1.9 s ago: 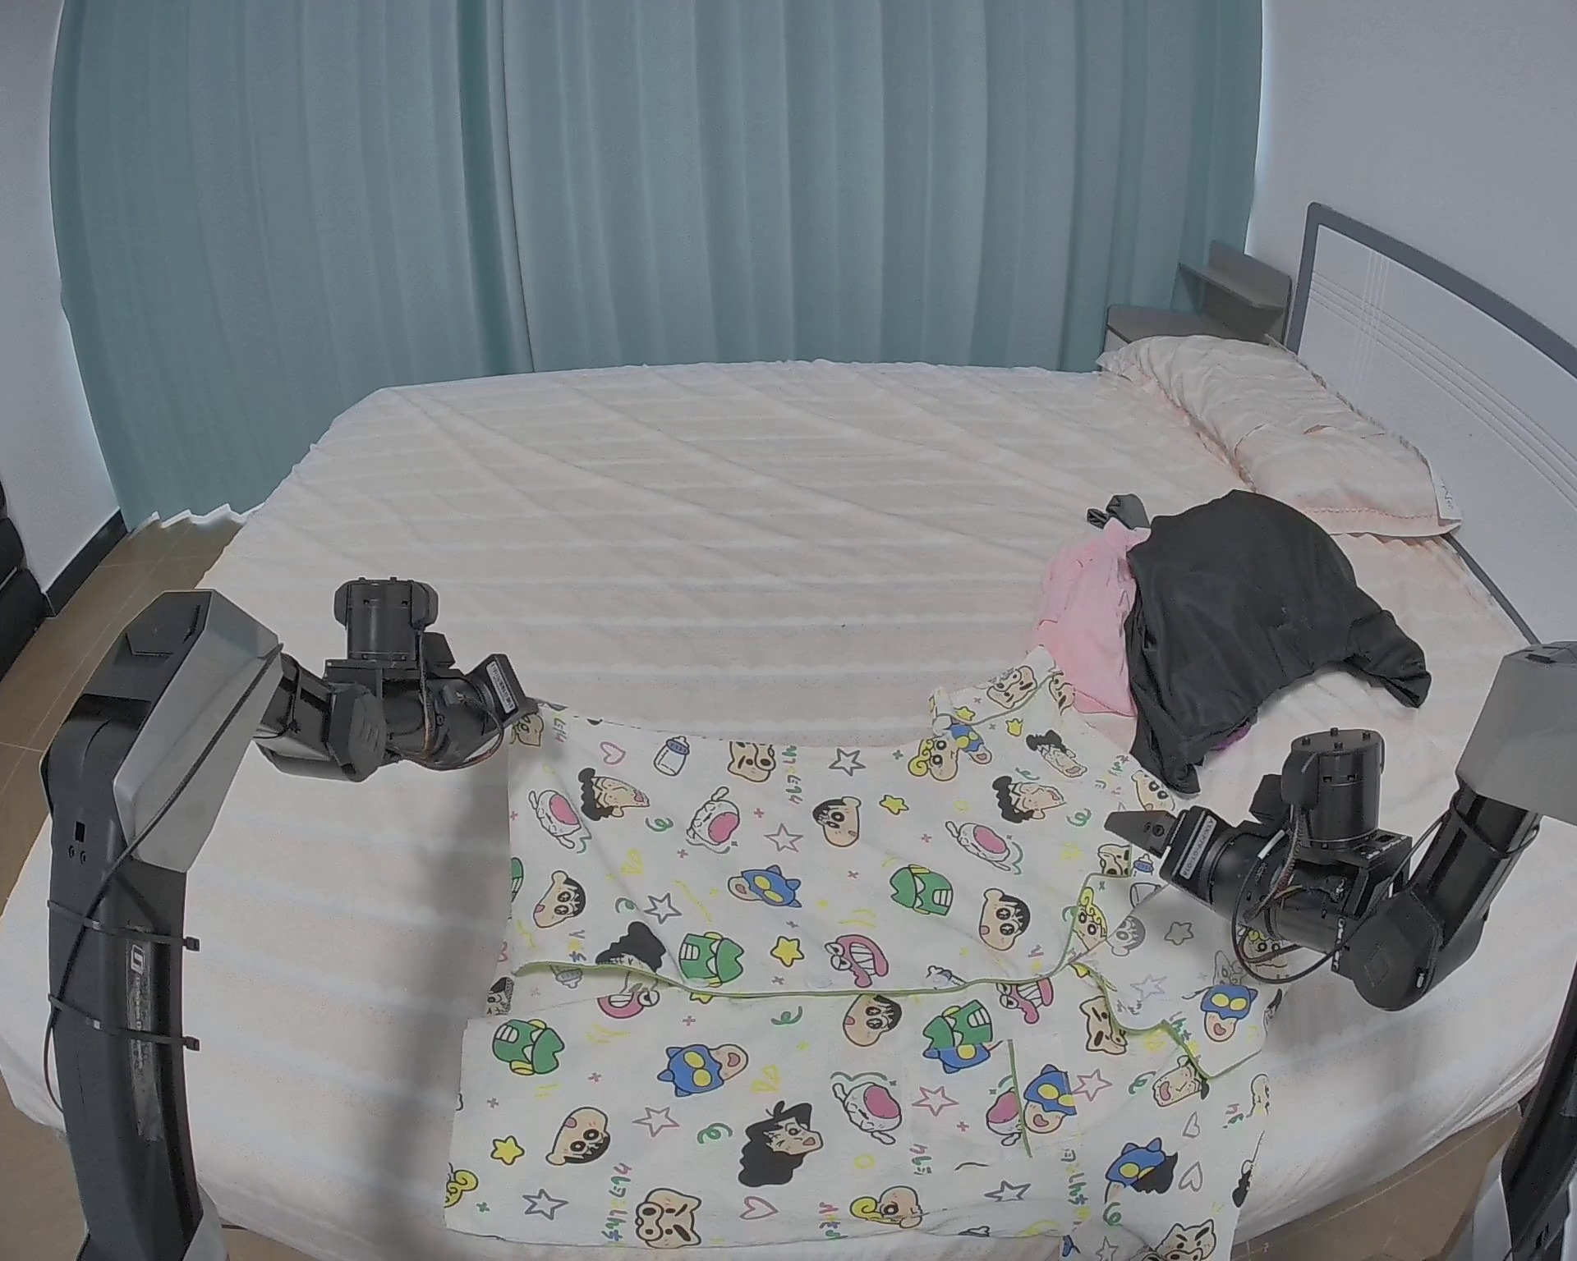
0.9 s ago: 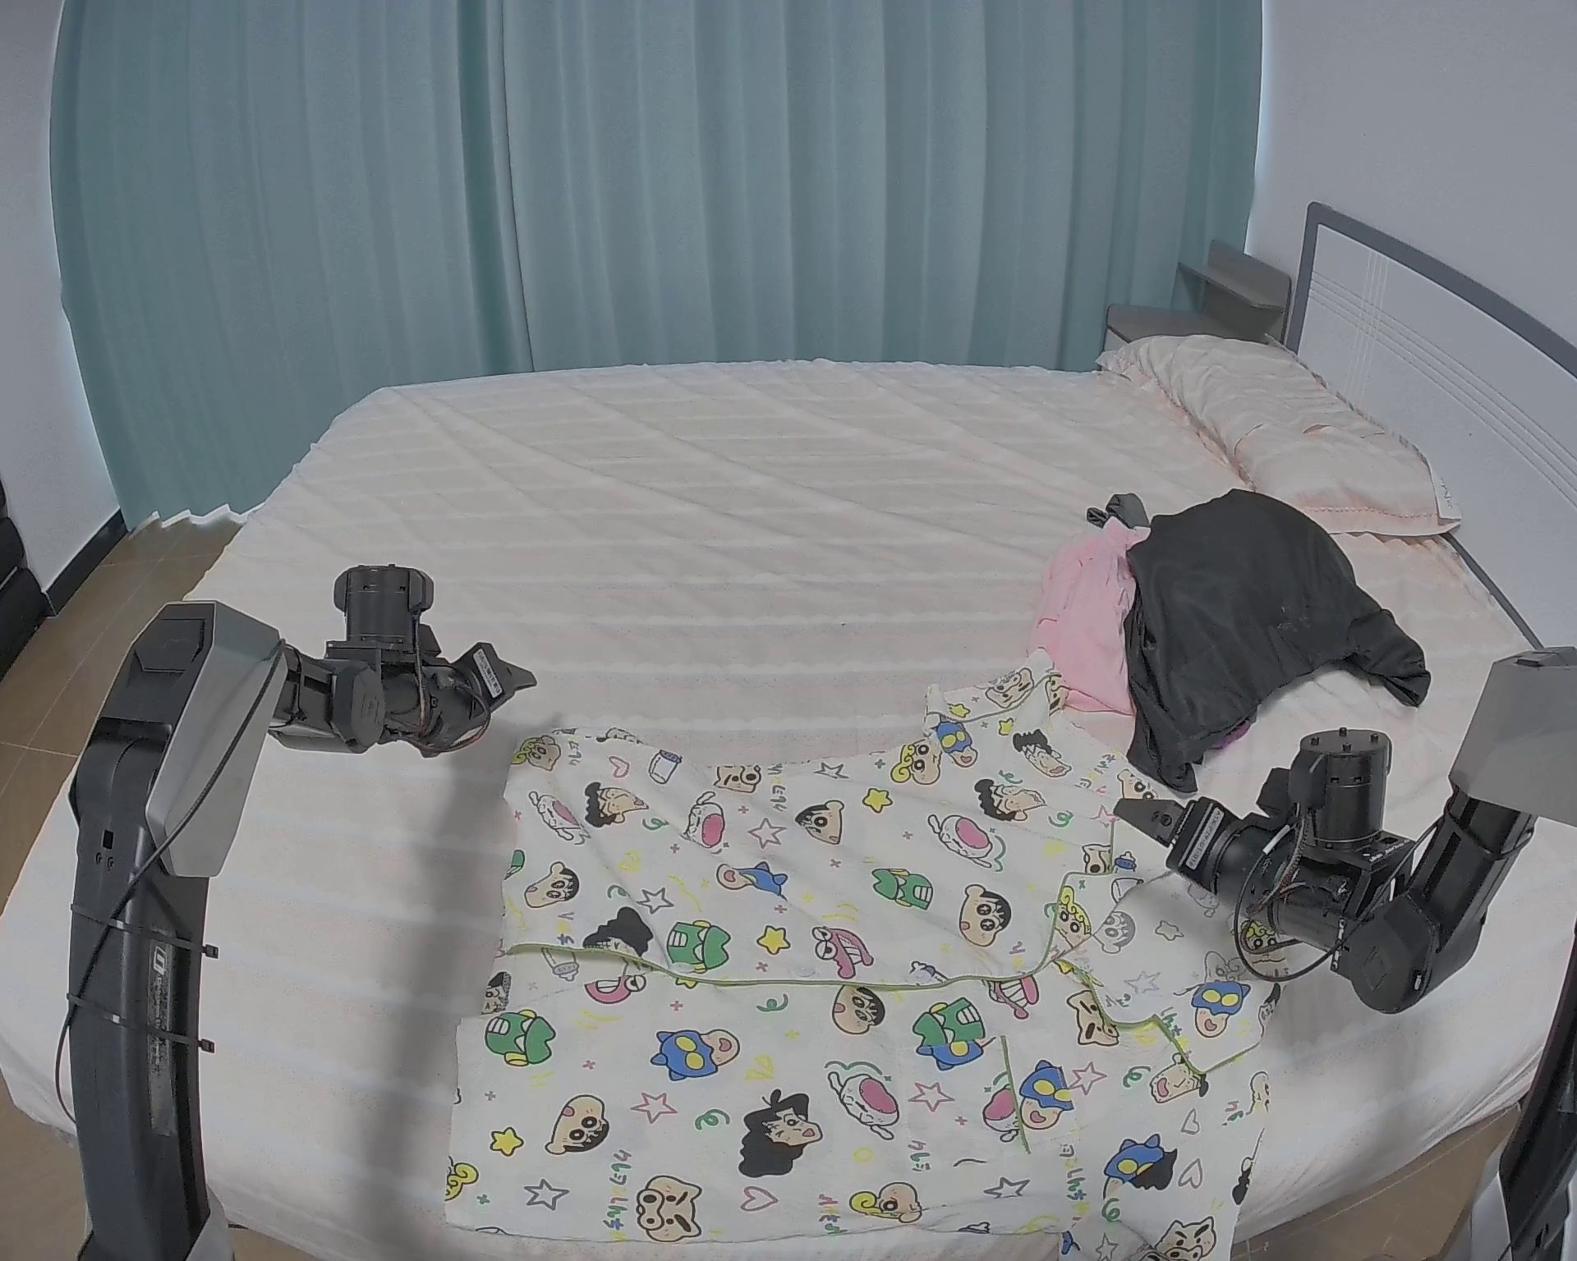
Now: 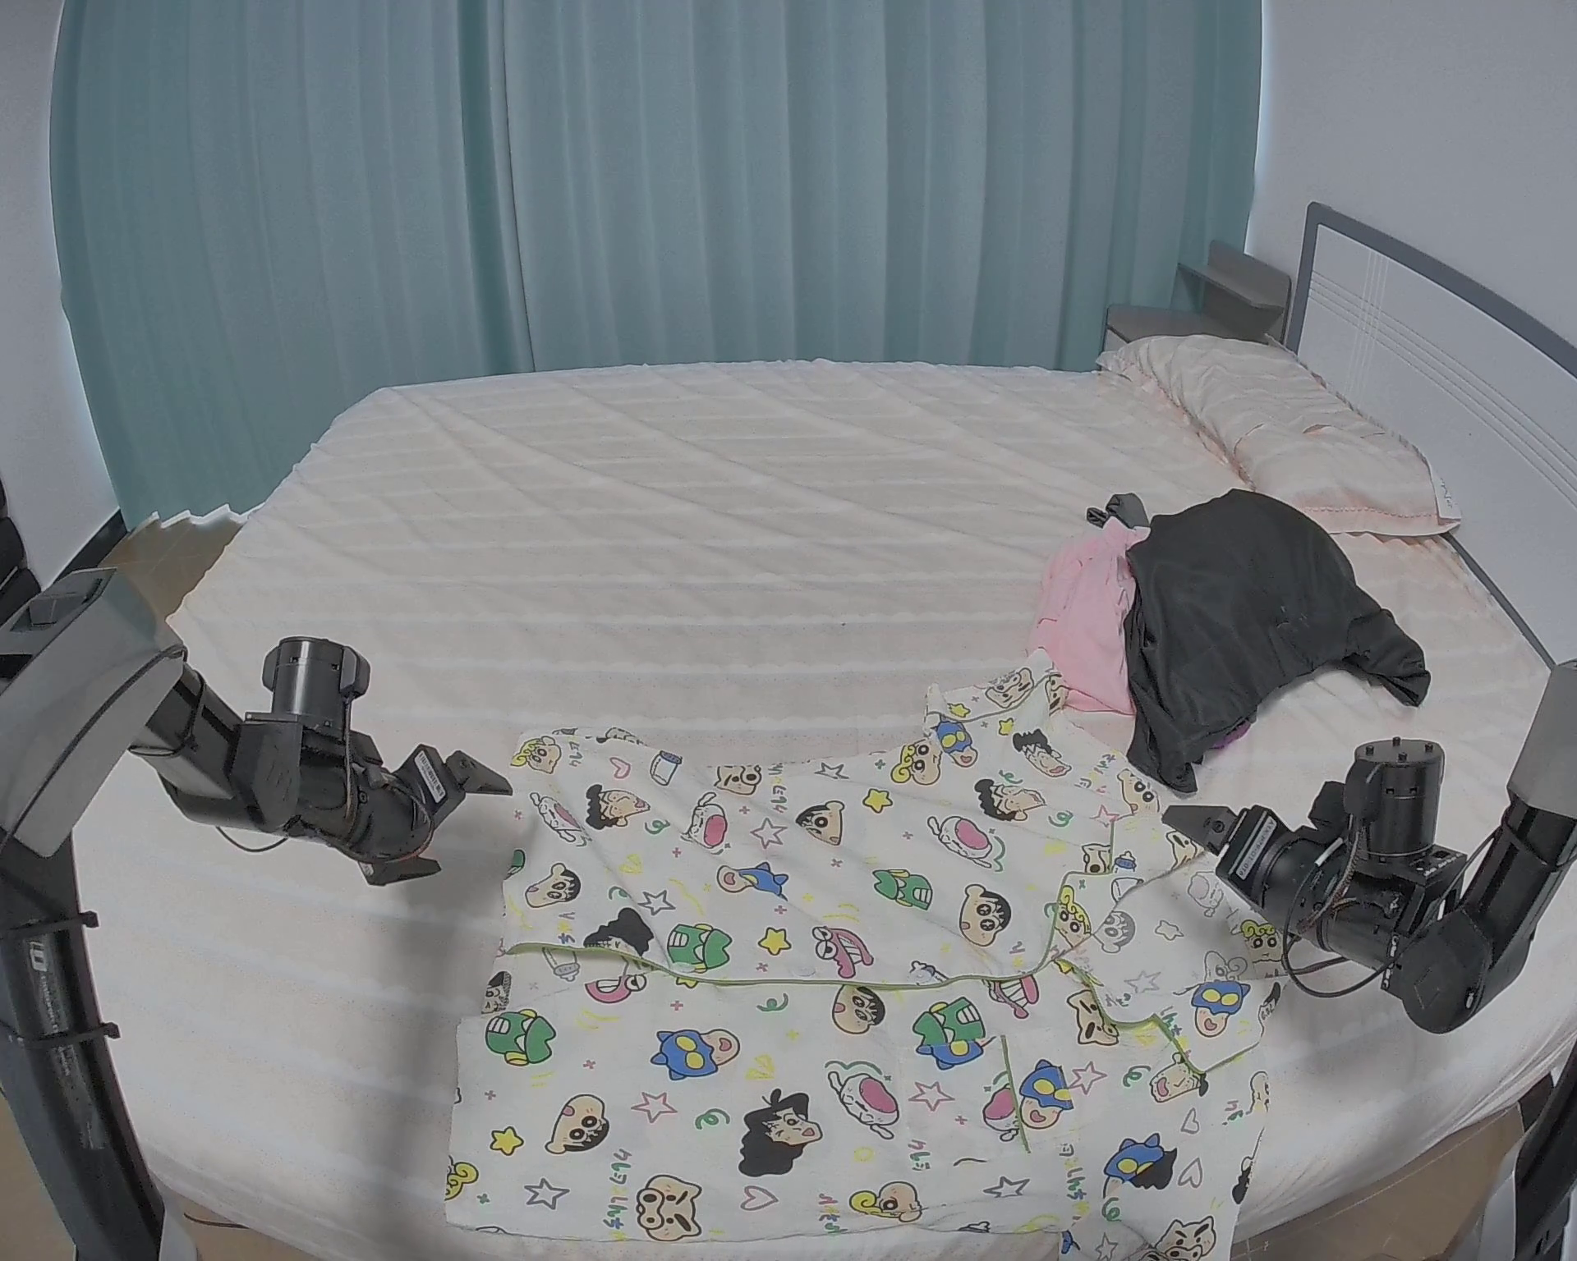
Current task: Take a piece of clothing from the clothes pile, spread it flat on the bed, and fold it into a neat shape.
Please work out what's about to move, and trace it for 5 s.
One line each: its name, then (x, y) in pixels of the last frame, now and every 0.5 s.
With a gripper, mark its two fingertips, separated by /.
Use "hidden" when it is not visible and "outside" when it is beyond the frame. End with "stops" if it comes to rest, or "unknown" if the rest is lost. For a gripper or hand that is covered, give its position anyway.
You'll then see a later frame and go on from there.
robot's left gripper: (440, 863)/(508, 793) (515, 916)/(584, 818) (532, 946)/(591, 845) (539, 957)/(600, 862) (542, 930)/(548, 922) (502, 957)/(505, 953) (467, 1005)/(514, 949) (434, 1001)/(497, 909) (445, 1006)/(499, 907) stops
robot's right gripper: (1170, 814)/(1236, 873) (1217, 848)/(1278, 916) (1226, 844)/(1285, 913) (1226, 845)/(1285, 914) (1228, 844)/(1287, 914) (1223, 848)/(1283, 916) (1213, 802)/(1279, 865) (1130, 722)/(1208, 769) (1075, 741)/(1153, 770) (1057, 743)/(1131, 775) (1053, 743)/(1123, 776)

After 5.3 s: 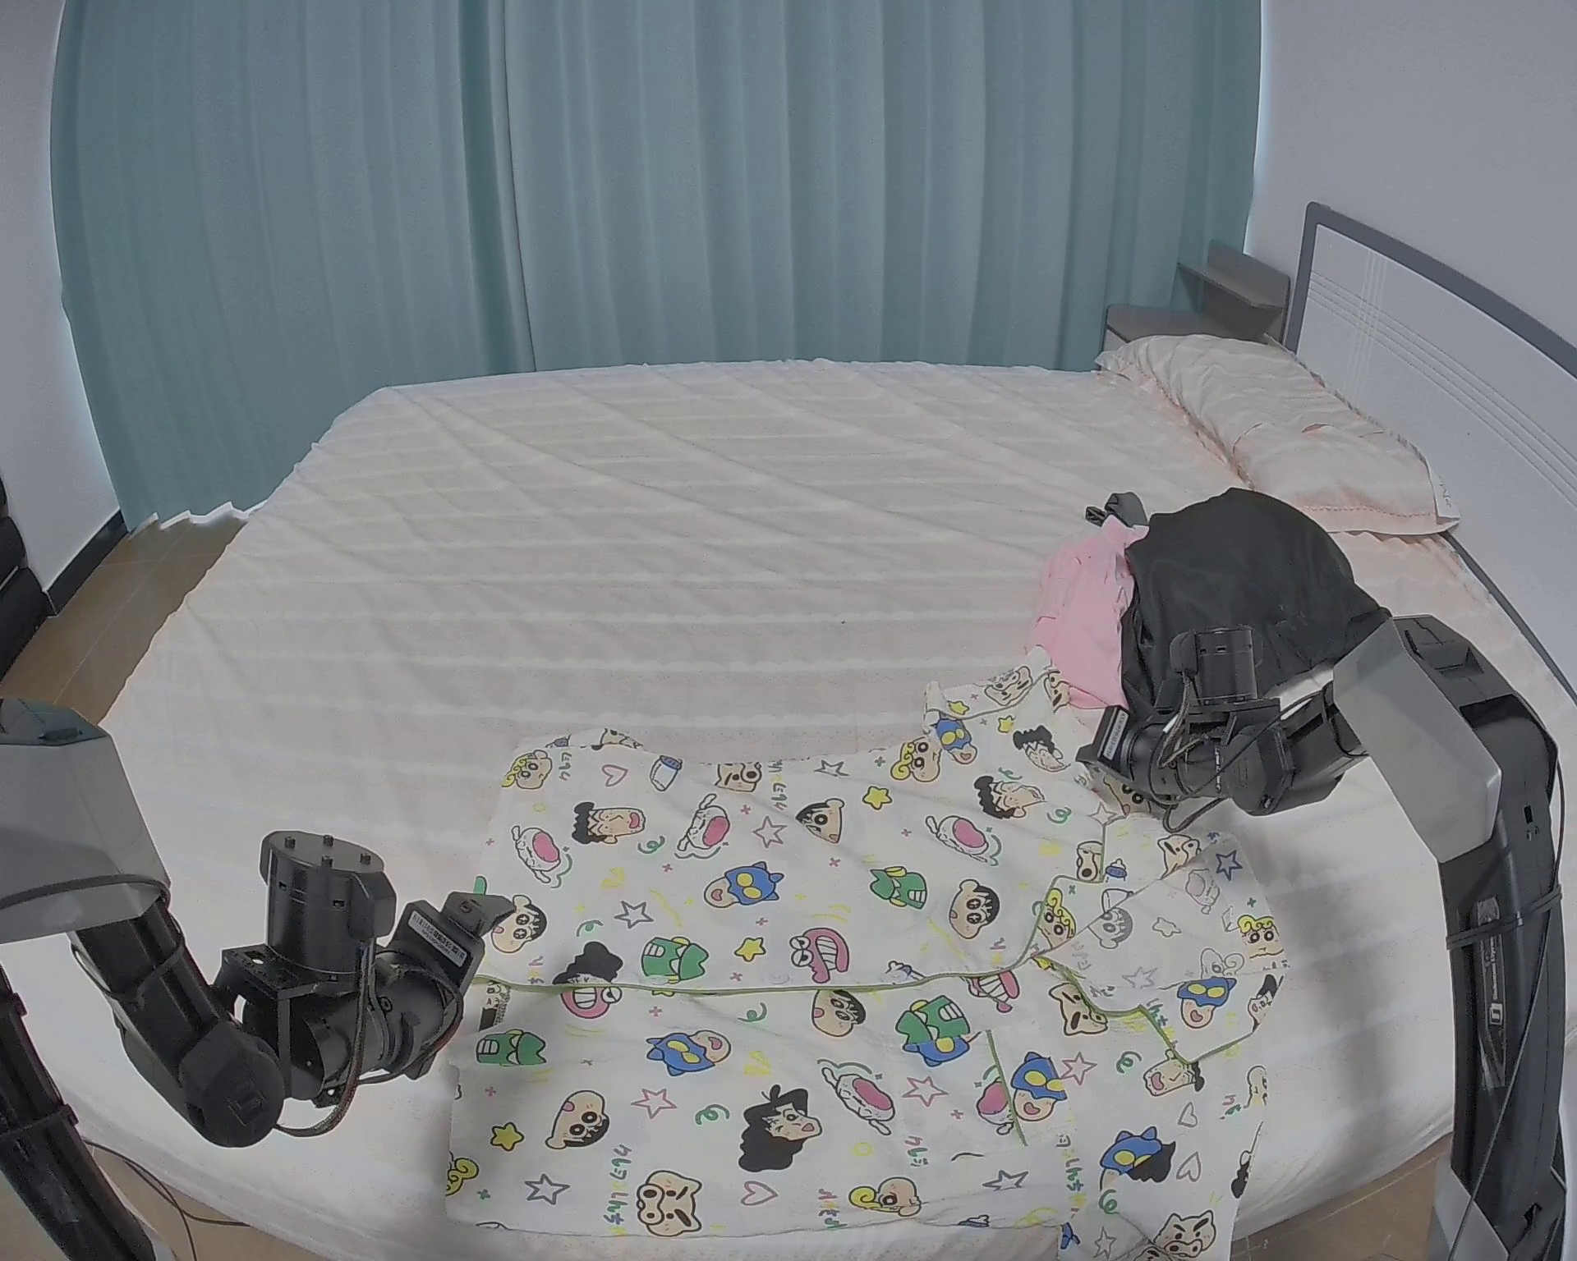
white cartoon-print pajama shirt: (865, 990) (870, 985) (870, 983) (870, 983) (870, 983) (870, 983) (871, 983) (874, 983) (876, 983) (878, 960) (879, 921)
robot's left gripper: (457, 1012)/(509, 910) (458, 1013)/(509, 911) (456, 1012)/(507, 909) (455, 1012)/(506, 910) (455, 1013)/(506, 911) (455, 1014)/(507, 912) (456, 1015)/(508, 913) (456, 1014)/(507, 912) (455, 1012)/(507, 910) (449, 1017)/(501, 914) (468, 1067)/(531, 973)
robot's right gripper: (1086, 755)/(1093, 760) (1120, 737)/(1123, 739) (1125, 696)/(1128, 698) (1132, 712)/(1135, 714) (1105, 702)/(1170, 742) (1090, 734)/(1157, 768) (1111, 774)/(1132, 783) (1159, 783)/(1161, 785) (1145, 750)/(1190, 775) (1195, 762)/(1262, 809) (1237, 847)/(1304, 905)

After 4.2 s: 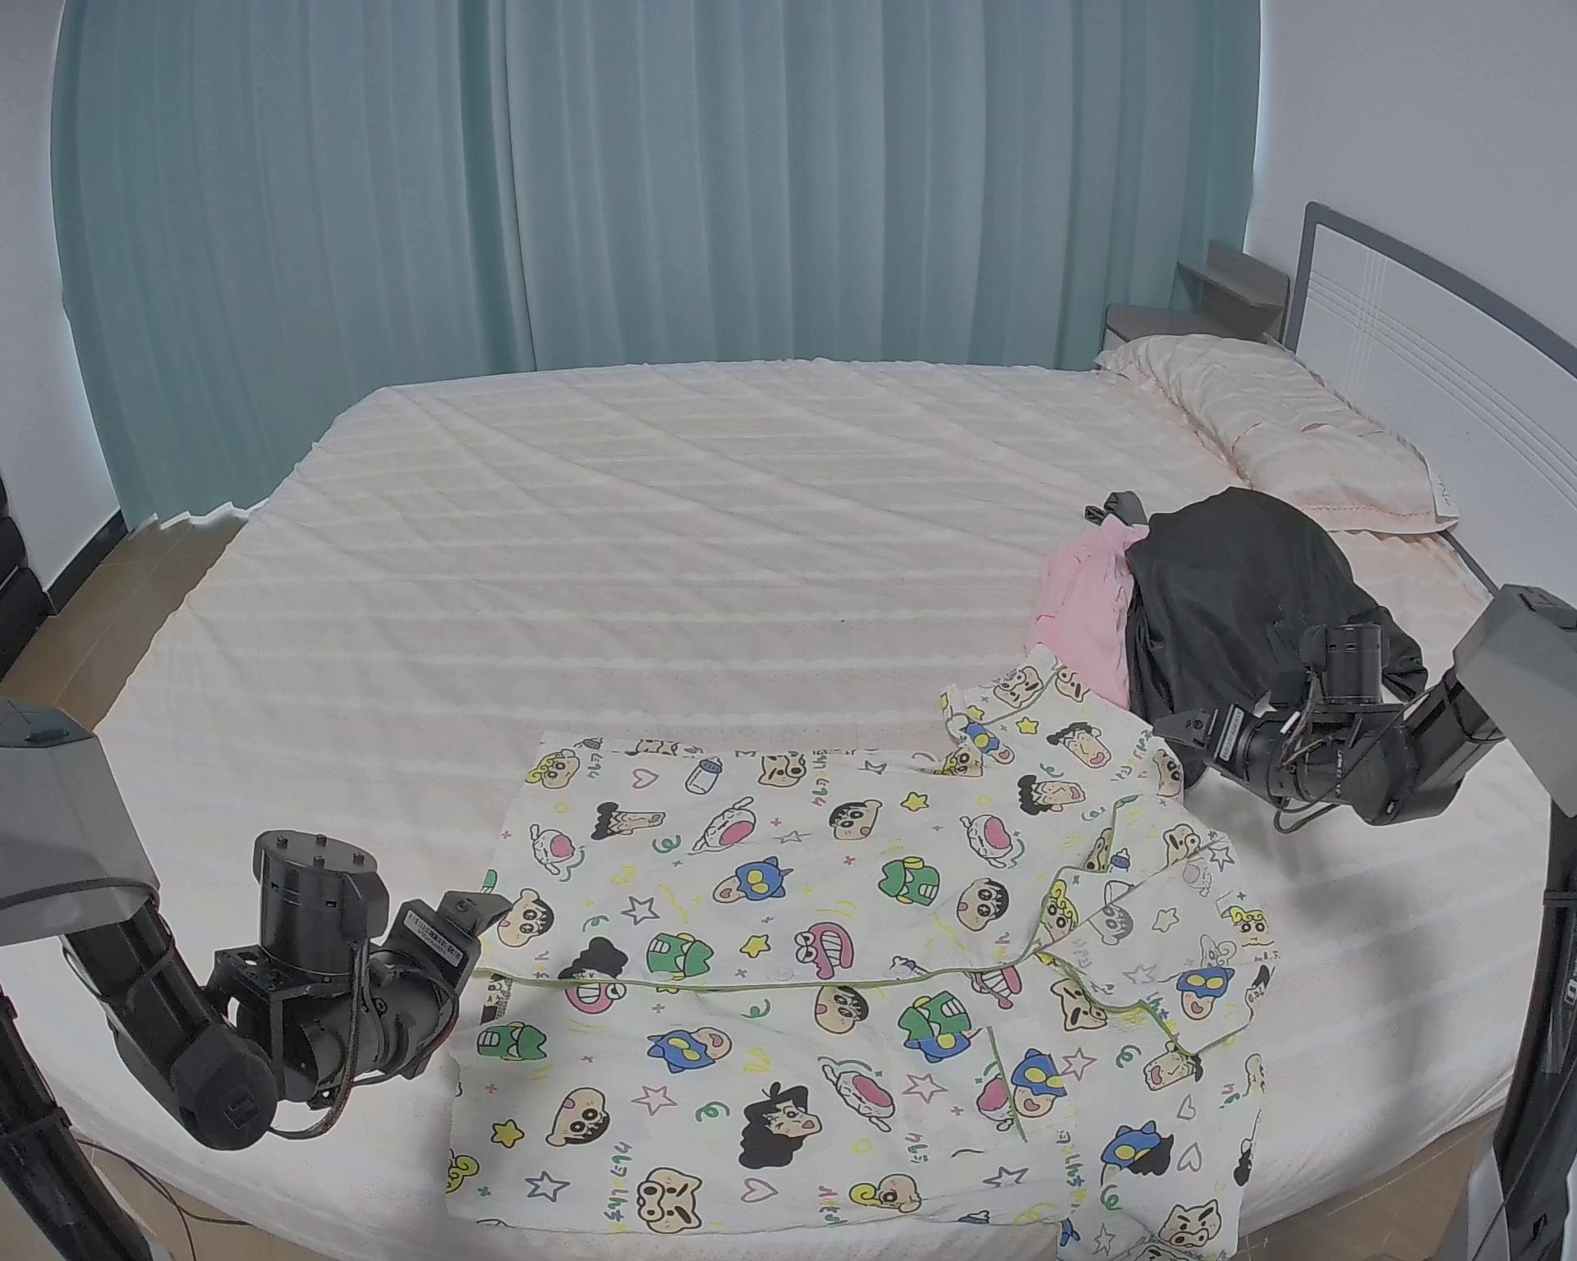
white cartoon-print pajama shirt: (877, 983) (878, 944) (879, 906) (880, 867) (880, 867) (879, 864) (877, 860) (875, 856) (874, 850) stops
robot's left gripper: (453, 1011)/(505, 909) (453, 1032)/(507, 931) (488, 1100)/(561, 1013) (501, 1122)/(587, 1051) (488, 1074)/(574, 1005) (509, 1032)/(512, 1030) (491, 994)/(495, 991) (463, 953)/(466, 950) (467, 964)/(470, 961) (473, 973)/(477, 969) (480, 977)/(483, 974)
robot's right gripper: (1158, 730)/(1223, 771) (1216, 796)/(1284, 850) (1229, 869)/(1292, 934) (1211, 903)/(1275, 965) (1206, 910)/(1271, 971) (1205, 918)/(1271, 977) (1181, 910)/(1255, 955) (1138, 927)/(1220, 950) (1153, 920)/(1158, 921) (1141, 839)/(1161, 848) (1152, 883)/(1230, 907)

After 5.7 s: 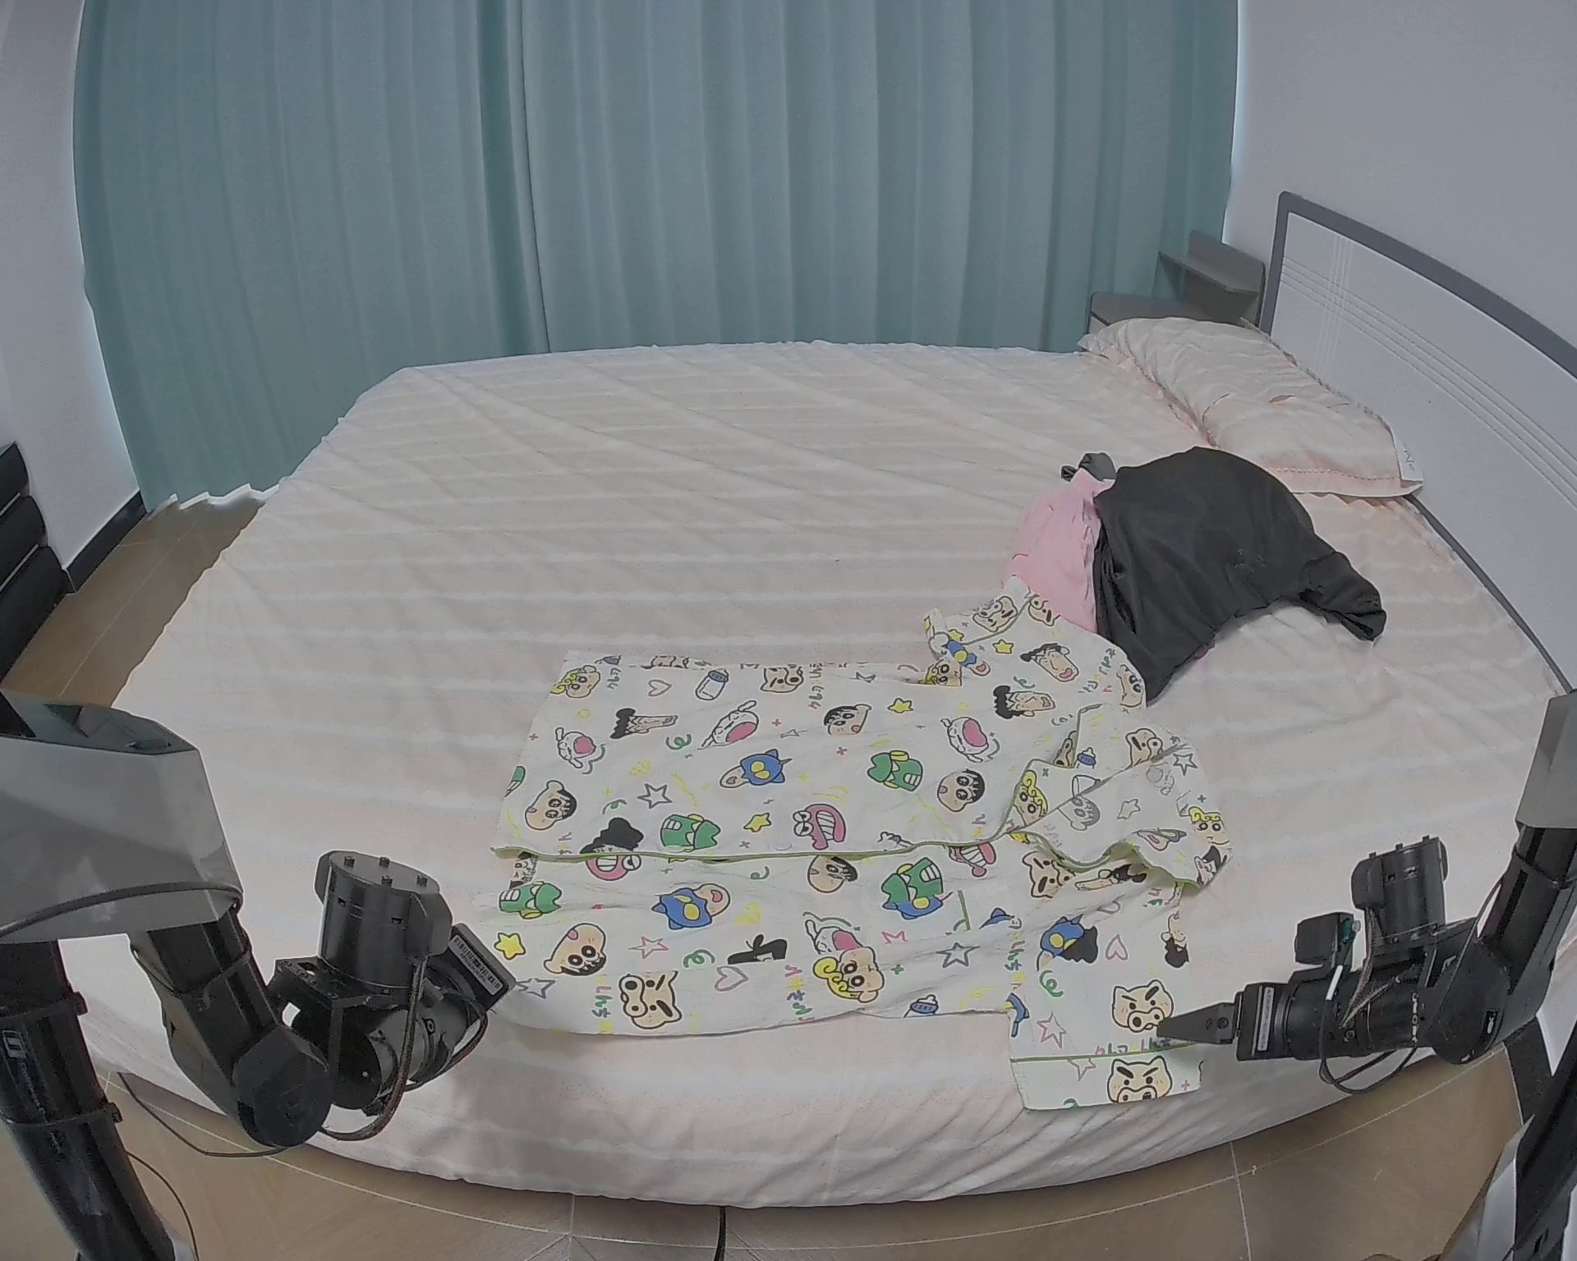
white cartoon-print pajama shirt: (875, 840) (875, 840) (875, 840) (879, 847) (877, 863) (874, 881) (872, 902) (874, 911) (883, 899) (886, 875) (883, 843)
robot's left gripper: (480, 977)/(483, 974) (483, 979)/(487, 976) (483, 979)/(487, 976) (489, 990)/(492, 987) (477, 1009)/(481, 1007) (481, 1058)/(486, 1056) (480, 1111)/(485, 1110) (472, 1117)/(477, 1116) (489, 1044)/(493, 1043) (497, 922)/(501, 918) (517, 882)/(520, 878)
robot's right gripper: (1162, 1022)/(1240, 1024) (1138, 1061)/(1216, 1059) (1147, 1077)/(1177, 1075) (1185, 1085)/(1189, 1085) (1216, 1110)/(1220, 1110) (1246, 1154)/(1250, 1153) (1262, 1180)/(1266, 1178) (1267, 1186)/(1271, 1184) (1270, 1078)/(1274, 1077) (1243, 914)/(1247, 916) (1200, 805)/(1204, 808)

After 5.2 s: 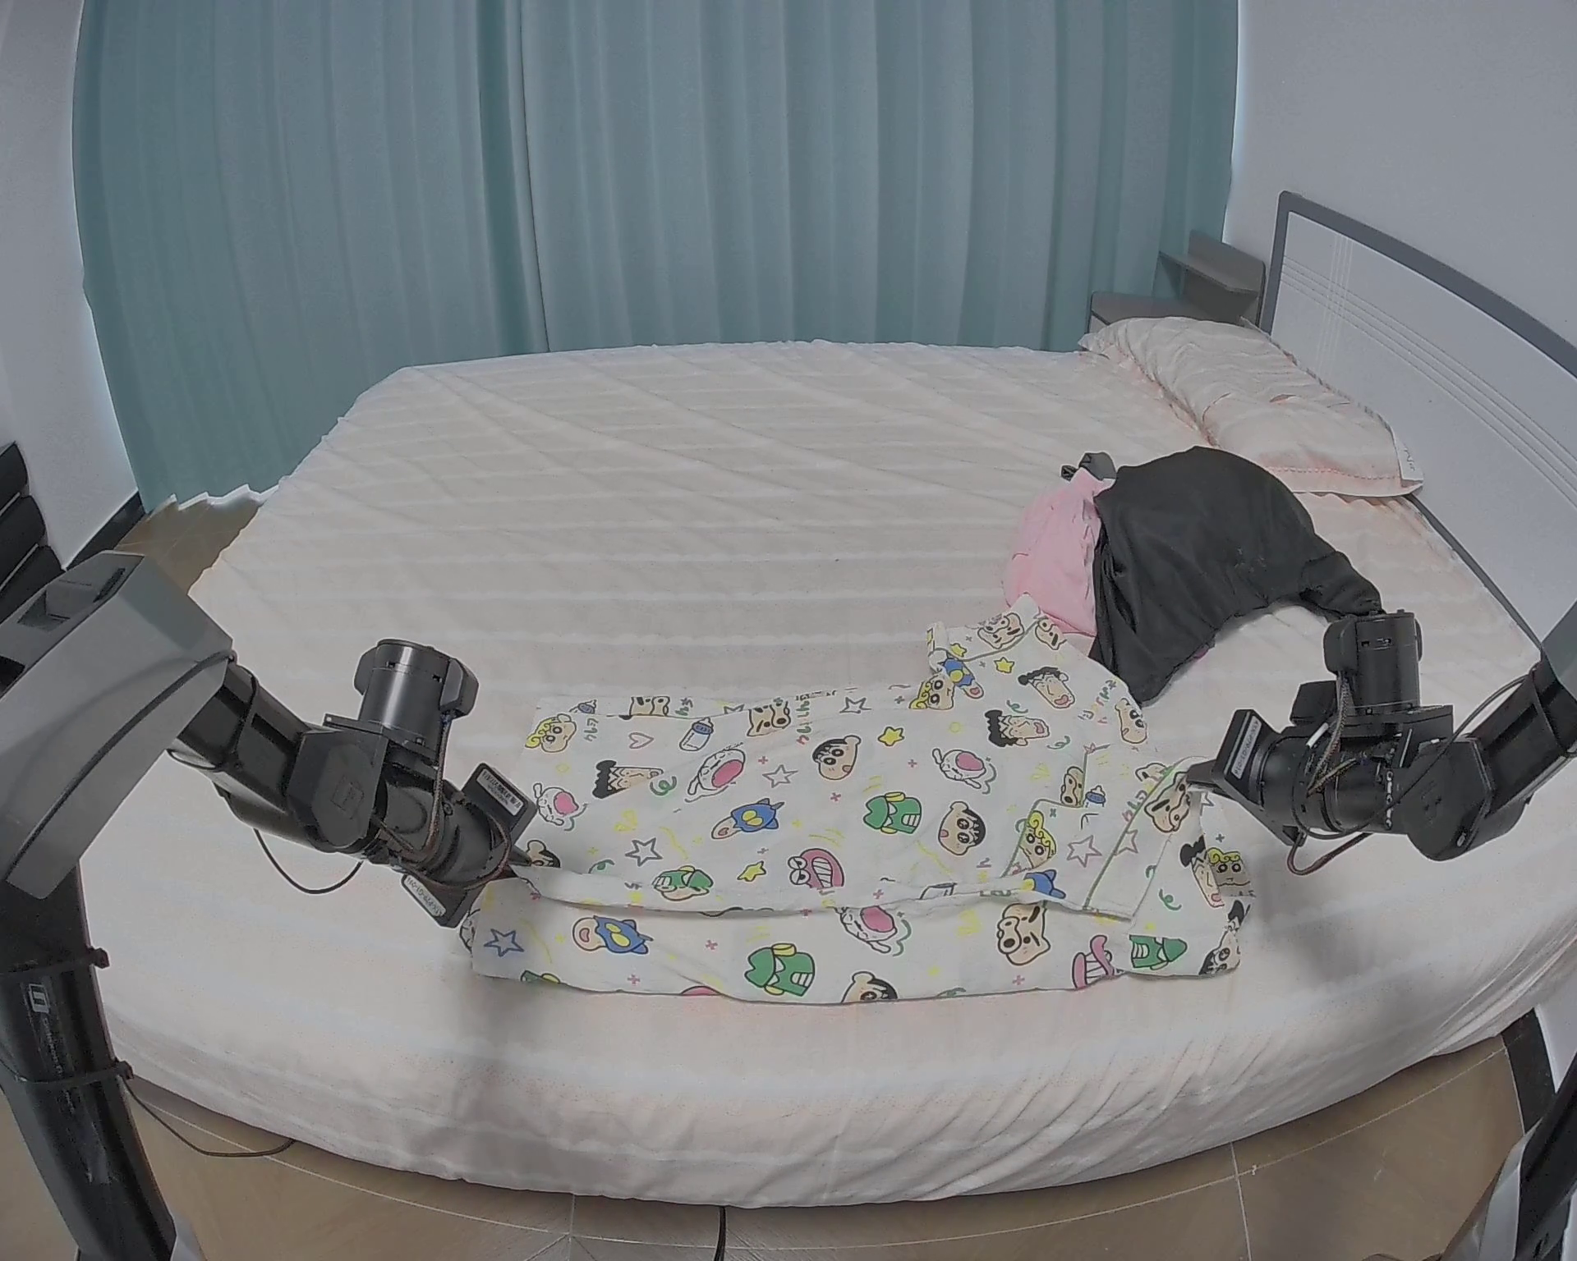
robot's left gripper: (522, 867)/(525, 863) (526, 860)/(528, 856) (479, 914)/(539, 822) (448, 940)/(503, 842) (463, 974)/(522, 878) stops
robot's right gripper: (1191, 776)/(1195, 779) (1172, 766)/(1175, 769) (1140, 744)/(1199, 823) (1100, 780)/(1160, 863) (1084, 798)/(1136, 869) (1124, 835)/(1127, 839) (1145, 821)/(1149, 825) (1133, 880)/(1144, 890) (1085, 853)/(1176, 928) (946, 833)/(1043, 901) (871, 836)/(967, 897)

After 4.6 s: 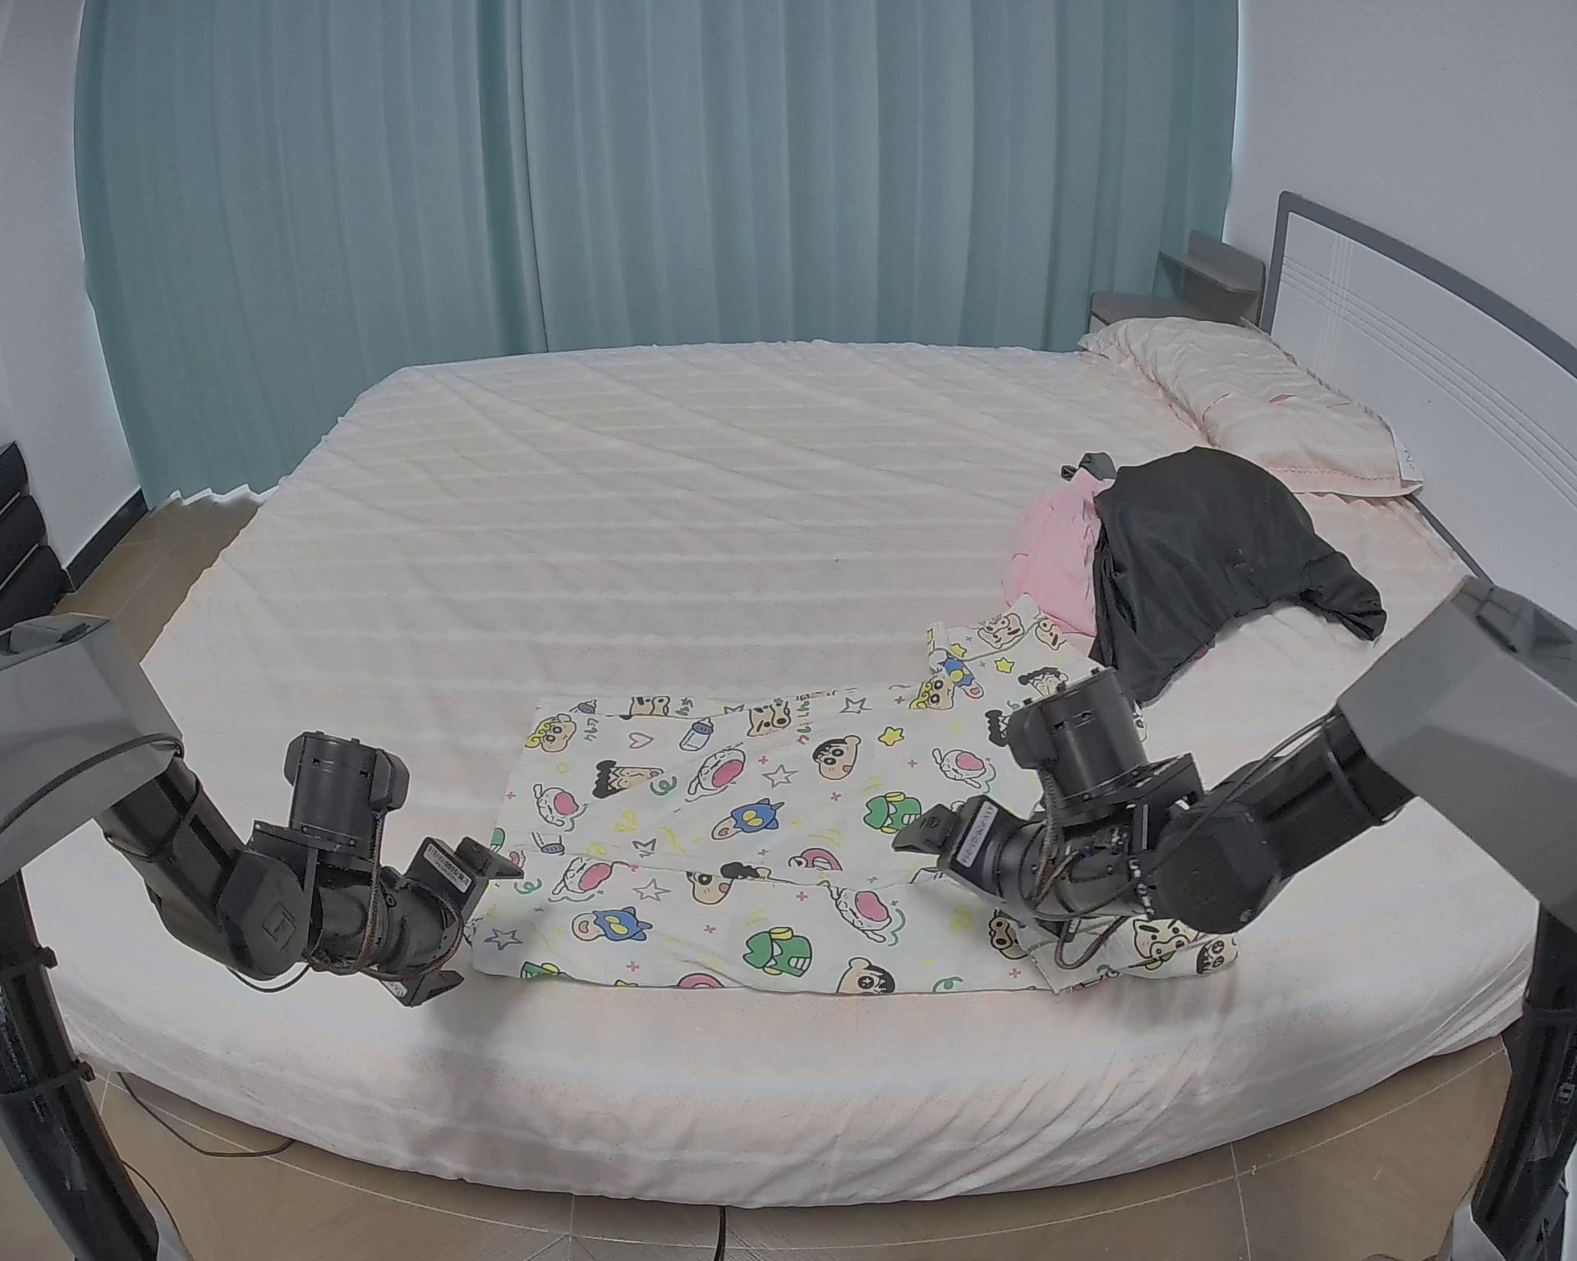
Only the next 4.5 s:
robot's left gripper: (461, 974)/(518, 877) (459, 973)/(516, 876) (457, 972)/(515, 875) (437, 940)/(522, 882) (465, 920)/(553, 905) (488, 930)/(545, 921) (490, 965)/(494, 964) (476, 995)/(485, 995) (403, 953)/(492, 942) (443, 877)/(525, 849)
robot's right gripper: (907, 840)/(1006, 905) (867, 827)/(961, 888) (864, 816)/(961, 877) (925, 859)/(1037, 901) (990, 865)/(1101, 897) (1009, 862)/(1117, 894) (1035, 860)/(1136, 892) (1048, 876)/(1148, 904) (1054, 855)/(1153, 887) (1075, 847)/(1171, 882)

